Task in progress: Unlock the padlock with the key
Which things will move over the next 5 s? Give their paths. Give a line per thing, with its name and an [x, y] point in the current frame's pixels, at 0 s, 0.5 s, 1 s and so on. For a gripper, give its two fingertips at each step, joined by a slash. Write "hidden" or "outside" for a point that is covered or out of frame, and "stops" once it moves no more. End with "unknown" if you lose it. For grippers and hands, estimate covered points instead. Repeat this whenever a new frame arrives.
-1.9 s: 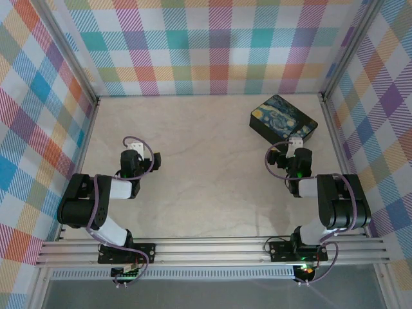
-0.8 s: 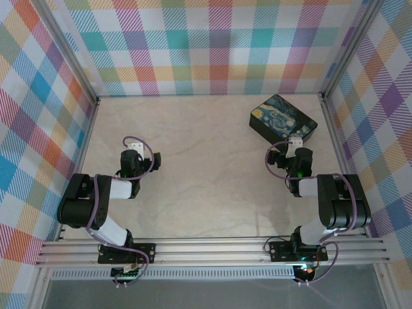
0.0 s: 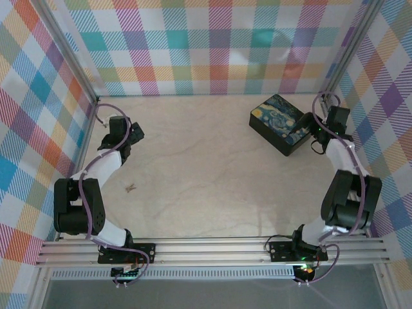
Starry Night tin box: [283, 125] [280, 123] [243, 131] [221, 136] [220, 139] [216, 142] [212, 144] [209, 145] [209, 145] [211, 146] [212, 149]
small metal padlock: hidden hidden hidden hidden hidden hidden hidden hidden [232, 153] [232, 154] [222, 168]
robot's left gripper: [114, 140]/[134, 129] [115, 151]/[135, 139] [119, 156]/[139, 144] [140, 146]/[160, 137] [185, 150]/[204, 146] [195, 148]/[214, 141] [194, 137]/[212, 129] [187, 135]/[206, 129] [175, 165]/[197, 158] [185, 163]/[205, 156] [181, 148]/[202, 141]
robot's right gripper: [305, 120]/[320, 132] [290, 130]/[301, 140] [258, 131]/[268, 135] [241, 143]/[252, 143] [244, 136]/[261, 139] [239, 122]/[253, 124] [230, 144]/[242, 145] [224, 150]/[236, 149] [228, 118]/[244, 119] [222, 122]/[234, 122] [232, 148]/[244, 146]

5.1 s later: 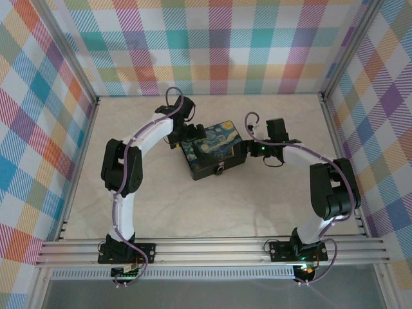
robot's left gripper: [182, 145]/[202, 139] [177, 142]/[196, 134] [121, 173]/[135, 162] [122, 189]/[130, 181] [123, 192]/[129, 187] [130, 190]/[131, 189] [166, 142]/[166, 142] [224, 147]/[224, 147] [216, 152]/[225, 152] [193, 147]/[205, 145] [171, 168]/[184, 165]
robot's right gripper: [232, 150]/[244, 148] [231, 149]/[246, 148] [232, 154]/[244, 153] [229, 159]/[241, 158] [229, 157]/[239, 156] [230, 155]/[239, 154] [221, 156]/[228, 157] [226, 154]/[231, 158] [236, 160]/[243, 164] [231, 146]/[237, 147] [218, 152]/[226, 149]

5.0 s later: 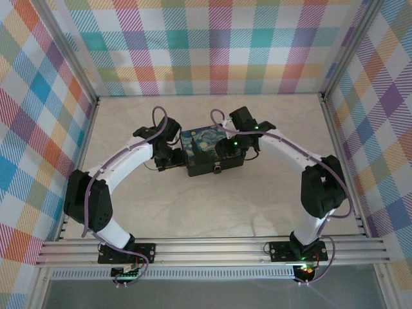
small keys on a ring: hidden hidden hidden hidden hidden [207, 156] [201, 154] [208, 156] [211, 159] [213, 159] [212, 146]
robot's left gripper: [171, 167]/[184, 165] [167, 169]/[180, 166] [170, 171]/[183, 168] [172, 171]/[185, 167] [188, 161]/[197, 155] [205, 153]/[211, 145] [201, 154]/[208, 148] [206, 157]/[211, 157] [212, 157]/[215, 159] [213, 158]/[213, 158] [210, 146]/[210, 146]
robot's right gripper: [218, 152]/[226, 149] [222, 154]/[227, 152] [220, 152]/[227, 150] [225, 149]/[225, 149] [218, 152]/[218, 152] [211, 154]/[211, 154] [213, 156]/[213, 156] [218, 156]/[218, 156] [217, 160]/[217, 160] [216, 159]/[217, 159] [230, 147]/[234, 149]

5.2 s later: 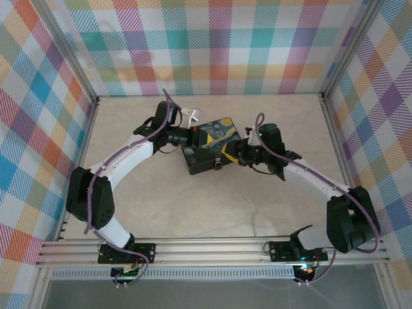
small keys on a ring: [212, 142] [210, 152] [210, 159] [211, 160] [208, 139] [206, 131] [206, 130] [207, 130] [208, 132] [208, 136] [214, 141]
robot's left gripper: [210, 139]/[210, 139] [208, 146]/[208, 146] [208, 157]/[208, 157] [208, 156]/[208, 156] [206, 137]/[206, 137] [205, 130]/[205, 130] [205, 126]/[205, 126] [207, 128]/[207, 128] [206, 129]/[208, 127] [202, 137]/[207, 136] [209, 139]/[213, 139]
robot's right gripper: [223, 150]/[226, 154] [224, 136]/[228, 136] [219, 154]/[221, 152] [215, 156]/[217, 154] [224, 146]/[225, 147] [216, 133]/[217, 135] [212, 130]/[213, 133] [209, 125]/[210, 127] [210, 124]/[210, 124] [216, 125]/[216, 125] [212, 139]/[212, 139]

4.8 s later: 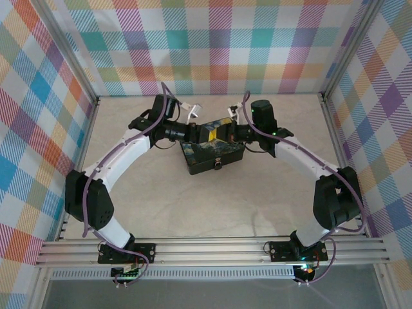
small keys on a ring: [214, 140] [214, 143] [214, 143] [213, 141] [211, 134] [209, 129] [208, 128] [208, 127] [206, 127] [205, 130] [204, 132]
robot's left gripper: [207, 138]/[212, 137] [210, 141]/[213, 141] [211, 142]/[213, 142] [213, 141]/[213, 141] [208, 135]/[208, 135] [209, 131]/[209, 131] [208, 130]/[208, 130] [208, 129]/[208, 129] [207, 127]/[207, 126] [202, 132]/[204, 131] [200, 132]/[203, 131]
robot's right gripper: [212, 135]/[212, 135] [213, 139]/[213, 139] [213, 137]/[213, 137] [212, 135]/[212, 136] [219, 133]/[221, 135] [213, 128]/[214, 130] [212, 128]/[213, 130] [209, 130]/[210, 131] [209, 127]/[209, 127] [209, 137]/[209, 137] [209, 142]/[209, 142]

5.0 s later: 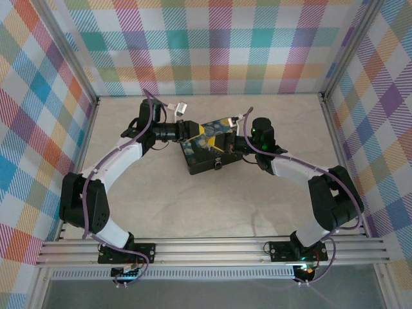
small keys on a ring: [204, 132] [204, 133] [203, 135] [203, 134] [203, 132] [202, 132] [207, 135] [230, 148] [243, 156] [250, 161] [248, 163]
robot's left gripper: [200, 132]/[203, 131] [201, 133]/[204, 131] [203, 132]/[203, 132] [202, 131]/[202, 131] [202, 128]/[202, 128] [202, 127]/[202, 127] [198, 132]/[203, 128] [202, 154]/[214, 152] [205, 174]/[221, 171] [213, 168]/[226, 166] [215, 165]/[221, 164]
robot's right gripper: [209, 142]/[209, 142] [206, 140]/[206, 140] [205, 141]/[205, 141] [208, 139]/[209, 141] [204, 136]/[205, 138] [203, 134]/[203, 134] [207, 136]/[207, 136] [237, 148]/[237, 148] [250, 156]/[250, 156] [251, 158]/[251, 158] [250, 160]/[250, 160]

